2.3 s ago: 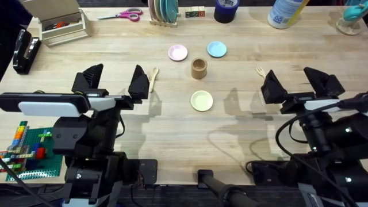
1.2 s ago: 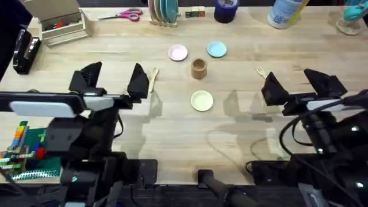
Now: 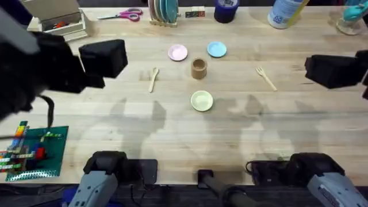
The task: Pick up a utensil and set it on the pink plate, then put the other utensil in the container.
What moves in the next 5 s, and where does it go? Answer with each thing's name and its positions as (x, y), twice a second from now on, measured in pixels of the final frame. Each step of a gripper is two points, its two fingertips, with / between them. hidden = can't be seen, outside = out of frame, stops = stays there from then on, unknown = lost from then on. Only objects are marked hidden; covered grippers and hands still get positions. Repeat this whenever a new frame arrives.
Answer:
small wooden spoon: (154, 79) (154, 79) (154, 79) (154, 79) (154, 79) (154, 79) (154, 79) (153, 79) (152, 79) (156, 74) (172, 45)
robot's left gripper: (64, 37)/(113, 42) (81, 42)/(123, 46) (89, 51)/(128, 54) (118, 56)/(149, 60) (134, 61)/(160, 65) (140, 68)/(163, 71) (140, 73)/(163, 75) (141, 76)/(163, 78) (152, 77)/(153, 77) (157, 72)/(157, 72) (173, 42)/(173, 42)
robot's right gripper: (311, 58)/(358, 51) (303, 56)/(347, 50) stops

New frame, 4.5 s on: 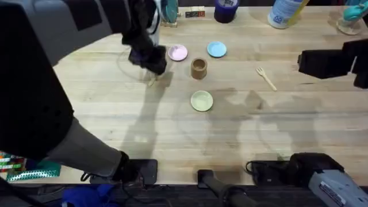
small wooden spoon: (156, 74) (172, 45) (178, 42) (179, 46) (179, 48) stops
robot's left gripper: (157, 72)/(157, 72) (173, 42)/(173, 42) (180, 37)/(180, 37) (180, 44)/(181, 45) (180, 46)/(181, 47) (178, 48)/(181, 49) (173, 48)/(185, 51) (159, 24)/(187, 30) (145, 19)/(178, 27) (128, 46)/(163, 58) (107, 68)/(147, 88)

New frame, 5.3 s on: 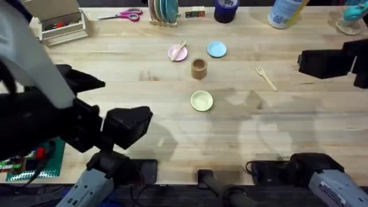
small wooden fork: (266, 78) (266, 78) (266, 78) (266, 78) (266, 78) (266, 78) (266, 78) (264, 78) (262, 79) (253, 61) (235, 32)
robot's left gripper: (105, 83)/(144, 104) (129, 77)/(161, 101) stops
robot's right gripper: (303, 55)/(347, 50) (301, 66)/(344, 56) (288, 82)/(320, 63) (284, 76)/(310, 63) (271, 76)/(292, 67) (263, 80)/(281, 72) (256, 81)/(275, 71) (264, 75)/(265, 75) (261, 76)/(261, 76) (251, 56)/(251, 56) (234, 28)/(234, 28)

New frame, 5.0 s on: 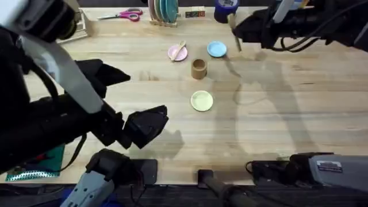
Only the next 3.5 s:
small wooden fork: (235, 32) (217, 35) (206, 42) (199, 50) (197, 56) (196, 60) (194, 63) (194, 63)
robot's right gripper: (234, 28)/(234, 28) (215, 31)/(215, 31) (204, 41)/(204, 41) (197, 47)/(197, 46) (196, 55)/(196, 55) (196, 58)/(197, 55) (195, 66)/(199, 44) (208, 66)/(219, 48)

